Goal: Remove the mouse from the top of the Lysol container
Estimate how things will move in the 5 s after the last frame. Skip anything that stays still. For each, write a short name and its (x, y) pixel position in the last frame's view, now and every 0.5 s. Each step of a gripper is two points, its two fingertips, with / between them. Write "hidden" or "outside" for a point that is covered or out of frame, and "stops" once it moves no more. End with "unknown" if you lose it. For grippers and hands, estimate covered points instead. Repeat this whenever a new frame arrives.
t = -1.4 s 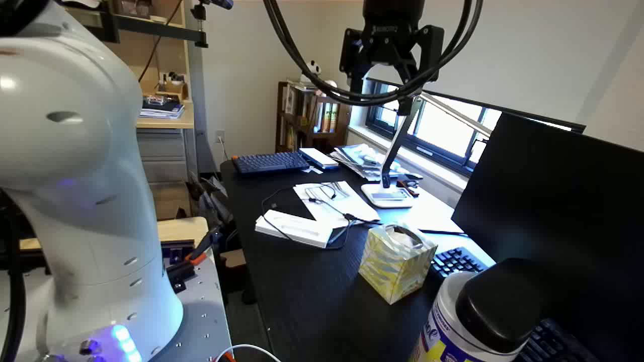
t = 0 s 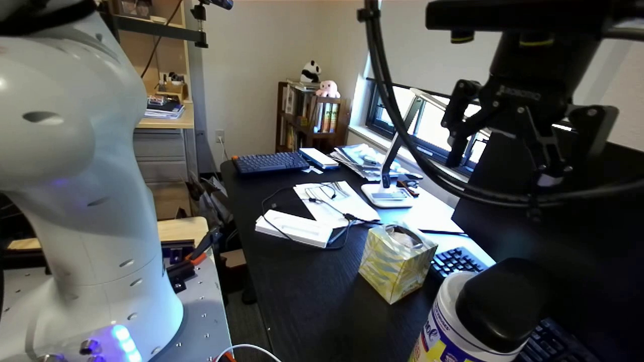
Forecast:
black computer mouse: (501, 305) (502, 305) (503, 305) (504, 306) (501, 305) (497, 303) (489, 294) (481, 286) (478, 282) stops
Lysol wipes container: (461, 345) (462, 346) (463, 346) (464, 347) (462, 345) (460, 343) (453, 336) (447, 329) stops
black Robotiq gripper: (450, 167)/(537, 207) (460, 203)/(553, 253) (470, 239)/(569, 298) (480, 273)/(582, 340) (483, 273)/(564, 332) (485, 274)/(553, 327) (485, 278)/(573, 335) (484, 282)/(594, 343) (477, 275)/(592, 336) (463, 260)/(570, 314) (451, 246)/(550, 295)

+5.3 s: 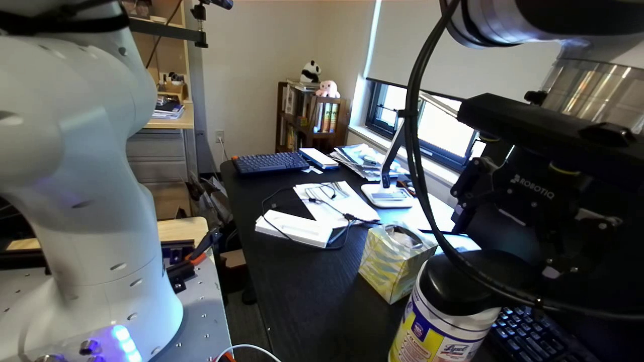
black computer mouse: (478, 282) (478, 282) (478, 282) (478, 282) (478, 280) (477, 265) (454, 236) (428, 228) (404, 221) (390, 216) (381, 202)
black Robotiq gripper: (447, 247)/(537, 295) (450, 246)/(530, 299) (452, 248)/(522, 304) (451, 256)/(513, 307) (454, 254)/(514, 304) (454, 243)/(517, 290) (431, 220)/(487, 259) (407, 214)/(456, 247) (385, 208)/(427, 234) (374, 204)/(411, 226) (366, 193)/(401, 211)

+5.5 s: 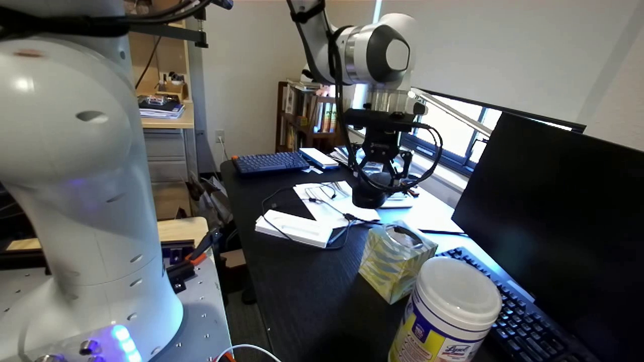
black computer mouse: (372, 189) (367, 190) (359, 196) (356, 203) (354, 206) (351, 209) (348, 219) (350, 223) stops
black Robotiq gripper: (358, 183)/(389, 195) (354, 184)/(384, 196) (347, 189)/(375, 201) (344, 196)/(371, 208) (343, 199)/(369, 212) (342, 200)/(366, 214) (341, 209)/(363, 223) (342, 213)/(366, 228) (341, 199)/(369, 214) (339, 179)/(371, 191) (338, 158)/(373, 168)

